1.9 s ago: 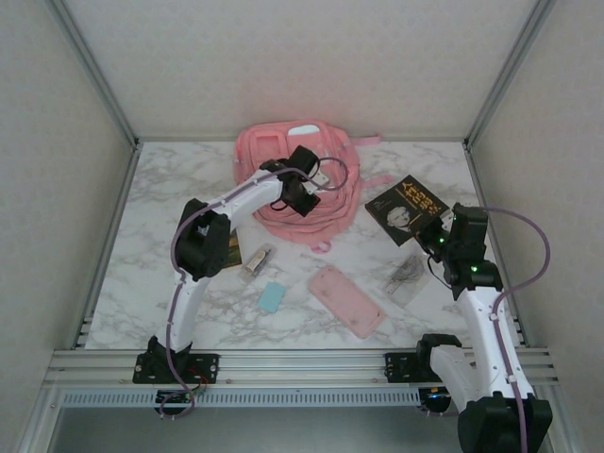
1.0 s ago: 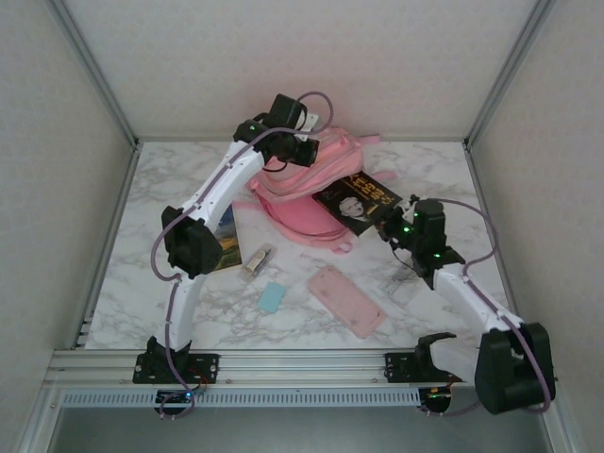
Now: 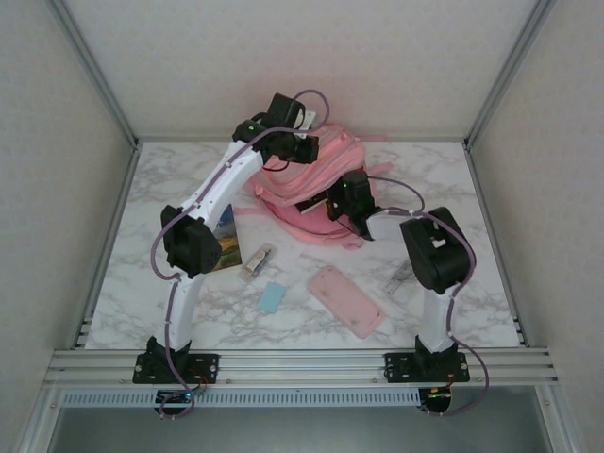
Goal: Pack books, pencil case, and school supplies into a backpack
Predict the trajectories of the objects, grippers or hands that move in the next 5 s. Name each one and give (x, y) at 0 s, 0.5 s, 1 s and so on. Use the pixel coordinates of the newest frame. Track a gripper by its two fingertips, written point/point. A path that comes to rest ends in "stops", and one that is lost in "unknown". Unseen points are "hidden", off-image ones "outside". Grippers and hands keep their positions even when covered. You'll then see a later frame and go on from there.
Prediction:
blue book with landscape cover: (211, 241) (211, 241) (211, 241) (211, 241) (211, 239) (210, 237) (209, 235) (221, 218) (244, 206) (252, 202) (246, 184)
small clear stationery pack: (257, 262) (257, 262) (257, 262) (257, 262) (256, 264) (256, 265) (256, 265) (261, 266) (265, 268) stops
robot's left gripper: (319, 147)/(319, 147) (319, 156)/(319, 156) (267, 175)/(296, 174) (187, 231)/(216, 216) (187, 253)/(205, 240) (189, 252)/(205, 240) (188, 252)/(207, 238) (187, 230)/(210, 211) (221, 208)/(235, 192) (241, 199)/(242, 197) (219, 169)/(220, 167)
robot's right gripper: (318, 171)/(326, 196) (350, 197)/(369, 220) (308, 211)/(334, 217) (241, 237)/(262, 236) (225, 230)/(245, 231) (217, 231)/(230, 233) (221, 229)/(221, 229) (230, 211)/(230, 211) (264, 194)/(265, 195) (273, 197)/(277, 201) (265, 192)/(280, 211)

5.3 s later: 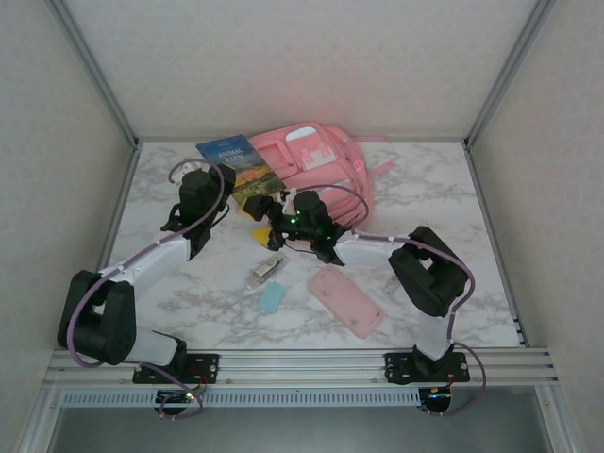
blue book with landscape cover: (242, 171) (278, 172) (314, 173) (356, 179) (407, 201) (404, 209) (396, 205) (364, 197) (328, 186) hidden hidden
robot's left gripper: (227, 164)/(228, 161) (231, 171)/(232, 169) (228, 181)/(244, 160) (275, 162)/(302, 160) (321, 194)/(343, 207) (327, 199)/(328, 200) (323, 170)/(324, 170) (328, 158)/(329, 158) (328, 155)/(329, 155) (328, 155)/(328, 155) (279, 175)/(301, 168)
robot's right gripper: (240, 206)/(251, 228) (247, 187)/(250, 201) (279, 198)/(280, 200) (363, 195)/(364, 197) (408, 222)/(410, 224) (405, 228)/(406, 230) (399, 225)/(400, 226) (351, 209)/(352, 211) (310, 187)/(313, 193) (337, 192)/(361, 206) (342, 226)/(369, 232)

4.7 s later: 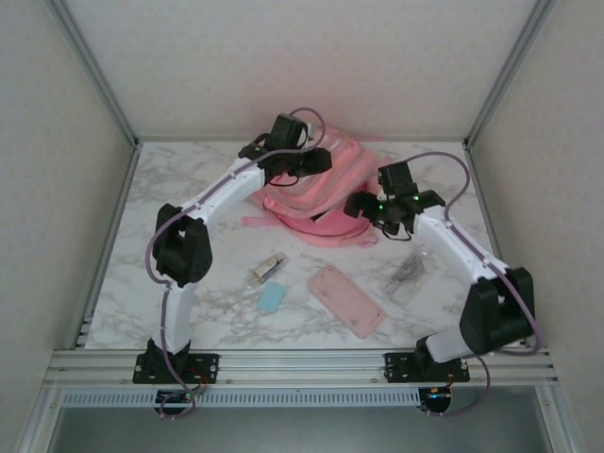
pink backpack: (316, 186) (311, 183) (311, 183) (311, 183) (311, 183) (311, 183) (313, 183) (315, 182) (312, 183) (311, 183) (304, 184)
robot's left gripper: (322, 159)/(333, 157) (251, 190)/(270, 178) (251, 201)/(263, 192) (259, 187)/(259, 187) (263, 191)/(264, 191) (264, 192)/(264, 192) (268, 190)/(268, 190) (268, 183)/(269, 182) (253, 194)/(271, 176) (299, 215)/(303, 211) (291, 209)/(292, 209)
robot's right gripper: (351, 207)/(378, 218) (320, 233)/(347, 237) (286, 242)/(309, 242) (261, 238)/(274, 238) (269, 217)/(285, 217) (281, 214)/(283, 214) (291, 223)/(291, 222) (325, 249)/(326, 249) (325, 247)/(325, 246) (323, 248)/(323, 248) (350, 242)/(350, 242)

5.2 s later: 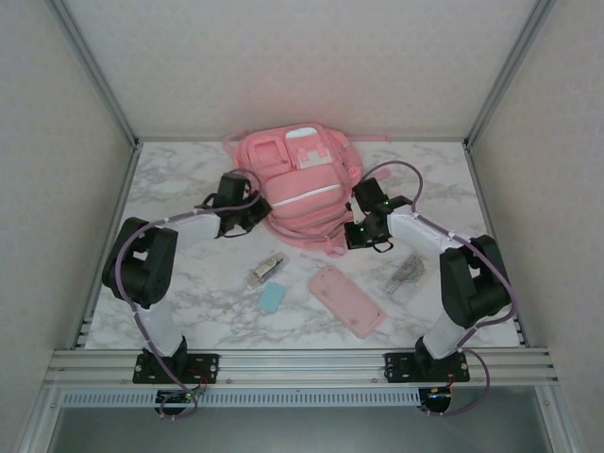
robot's left gripper: (270, 203)/(271, 203) (238, 204)/(258, 187) (259, 224)/(273, 208) (267, 222)/(273, 213) (270, 219)/(270, 218) (278, 220)/(278, 220) (276, 219)/(276, 219) (269, 218)/(269, 218) stops
robot's right gripper: (353, 240)/(353, 240) (331, 240)/(334, 240) (300, 234)/(310, 235) (292, 238)/(301, 239) (298, 240)/(298, 240) (313, 237)/(313, 237) (308, 242)/(308, 242) (302, 249)/(308, 248) (295, 248)/(303, 248) (299, 247)/(299, 247) (315, 247)/(315, 247)

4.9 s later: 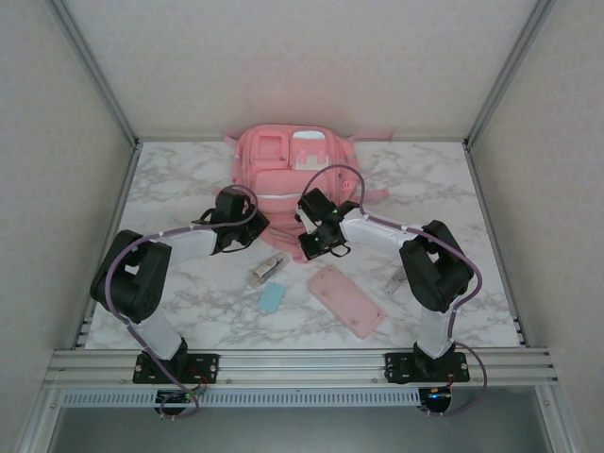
robot's left gripper: (267, 217)/(267, 217) (268, 215)/(269, 214) (248, 216)/(262, 203) (271, 221)/(285, 202) (287, 222)/(287, 222) (287, 225)/(287, 224) (279, 226)/(279, 225) (268, 227)/(268, 227) (257, 228)/(257, 227) (249, 220)/(263, 205) (242, 216)/(261, 199)
robot's right gripper: (311, 248)/(311, 248) (329, 238)/(330, 238) (335, 238)/(336, 238) (335, 238)/(336, 238) (341, 239)/(341, 239) (354, 232)/(354, 232) (358, 222)/(359, 221) (363, 196)/(363, 196) (365, 181)/(365, 180) (364, 178)/(377, 175) (342, 158)/(352, 161)

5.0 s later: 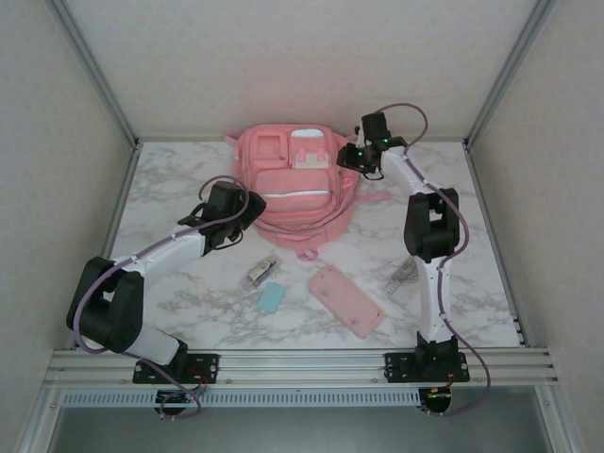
pink backpack: (294, 184) (295, 184) (311, 181) (319, 180) (319, 180) (319, 180) (310, 180) (301, 180) stops
robot's left gripper: (242, 216)/(261, 199) (241, 217)/(261, 200) (257, 199)/(273, 187) (255, 166)/(272, 155) (256, 172)/(279, 165) (298, 217)/(322, 213) (272, 206)/(296, 202) (299, 213)/(317, 216) (291, 208)/(302, 209) (284, 205)/(297, 206) (293, 206)/(294, 206)
robot's right gripper: (342, 158)/(352, 161) (338, 158)/(347, 160) (356, 184)/(365, 188) (332, 207)/(343, 211) (379, 198)/(395, 202) (375, 207)/(376, 208) (345, 225)/(346, 225) (326, 228)/(327, 228) stops

